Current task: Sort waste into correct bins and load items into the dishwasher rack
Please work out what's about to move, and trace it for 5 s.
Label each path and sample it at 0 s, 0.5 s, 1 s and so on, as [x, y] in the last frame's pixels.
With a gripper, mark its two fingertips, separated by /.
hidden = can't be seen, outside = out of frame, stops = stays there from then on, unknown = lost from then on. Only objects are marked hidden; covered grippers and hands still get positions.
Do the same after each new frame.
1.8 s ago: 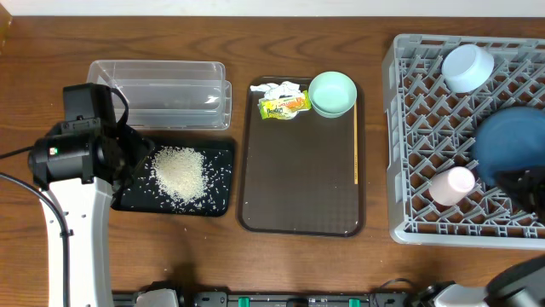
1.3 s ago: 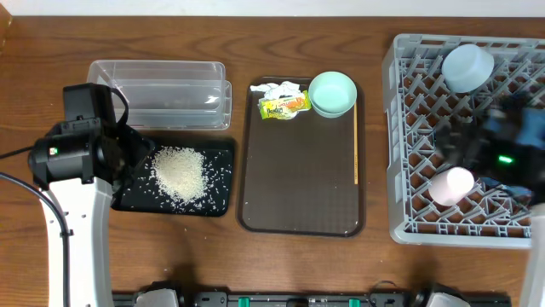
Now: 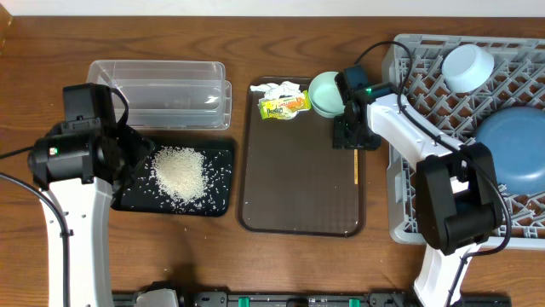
wooden chopstick: [355, 138] [355, 138] [354, 140] [353, 141] [397, 98] [416, 83] [404, 101] hidden hidden hidden hidden
right gripper: [347, 139]/[364, 139] [349, 140]/[361, 140] [351, 142]/[357, 142] [350, 140]/[355, 140] [395, 97]/[400, 97] [415, 80]/[421, 80] [402, 93]/[414, 93] [409, 83]/[424, 83] [368, 83]/[383, 80] [323, 83]/[338, 78] [302, 99]/[318, 92]

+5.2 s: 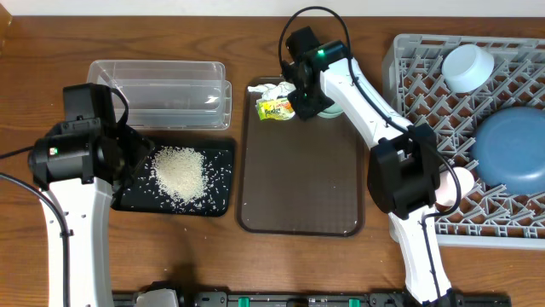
mint green bowl: [330, 94] [328, 97] [327, 99] [332, 106] [387, 68] [432, 75] [420, 83] [418, 91] [424, 87] [421, 81] [422, 80]
right gripper: [301, 110]/[317, 102] [303, 112]/[318, 104] [307, 113]/[315, 108] [311, 117]/[317, 112] [363, 77]/[369, 72] [419, 72]/[424, 68] [421, 79]/[425, 75] [422, 88]/[426, 85] [429, 86]/[433, 82] [425, 80]/[430, 76] [424, 82]/[428, 77]

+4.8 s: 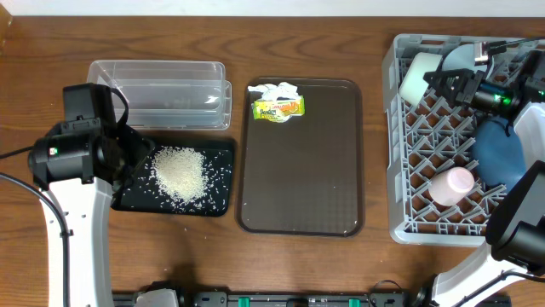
mint green bowl: [420, 78] [424, 83] [427, 91] [426, 105] [426, 105] hidden hidden [426, 105] stops
left gripper: [136, 142]/[150, 156] [136, 142]/[150, 156] [136, 142]/[150, 156] [136, 142]/[150, 156] [136, 142]/[150, 156] [136, 142]/[150, 156] [136, 142]/[150, 156] [136, 142]/[150, 156] [166, 131]/[182, 149] [239, 110]/[247, 136] [286, 75]/[288, 101]
right gripper: [423, 78]/[427, 74] [426, 87]/[430, 81] [434, 94]/[439, 87] [449, 98]/[456, 87] [393, 100]/[394, 87] [380, 111]/[380, 92] [382, 123]/[385, 98] [412, 128]/[421, 101] stops

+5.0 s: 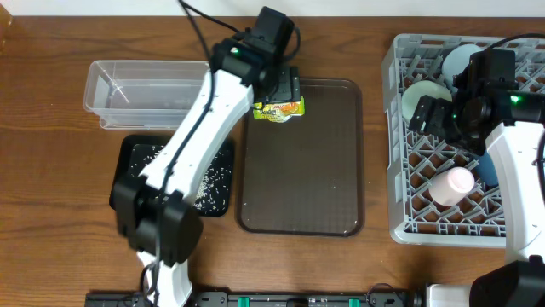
yellow-green snack wrapper: [278, 108] [278, 108] [278, 108] hidden hidden [276, 107] [276, 107] [276, 107] hidden hidden [279, 126]
left gripper: [286, 75]/[288, 101] [289, 88]/[285, 113] [287, 95]/[282, 119] [287, 99]/[282, 122] [288, 104]/[282, 125] [298, 107]/[290, 129] [294, 101]/[285, 122] [295, 101]/[288, 122] [289, 104]/[284, 118] [284, 108]/[280, 115] [289, 114]/[286, 119]

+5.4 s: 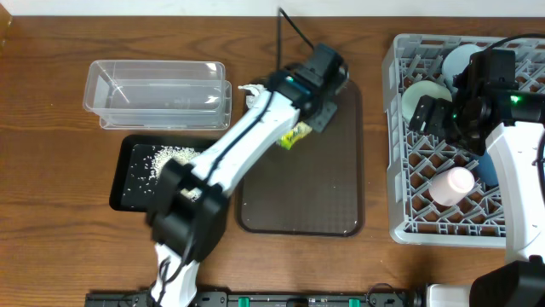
yellow-green snack wrapper: [298, 127] [221, 74] [184, 89] [164, 98] stops
left gripper: [310, 114]/[307, 119] [227, 58]/[225, 63] [173, 67]/[179, 73] [184, 62]/[191, 74] [267, 41]/[268, 65] [283, 73]/[281, 97] [273, 84]/[273, 105] [267, 92]/[268, 101] [274, 90]/[275, 96] [211, 69]/[214, 74] [177, 75]/[181, 80]

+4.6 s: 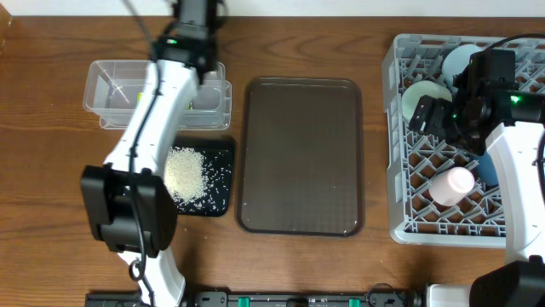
yellow-green snack wrapper: [164, 101] [164, 101] [161, 108] stops
left gripper: [195, 64]/[198, 69] [172, 78]/[177, 82] [161, 86]/[174, 95] [151, 98]/[167, 114] [154, 153]/[172, 172] [160, 206]/[179, 225] [161, 205]/[180, 225] [155, 187]/[185, 205] [151, 175]/[190, 189] [153, 176]/[194, 184] [155, 176]/[198, 179]

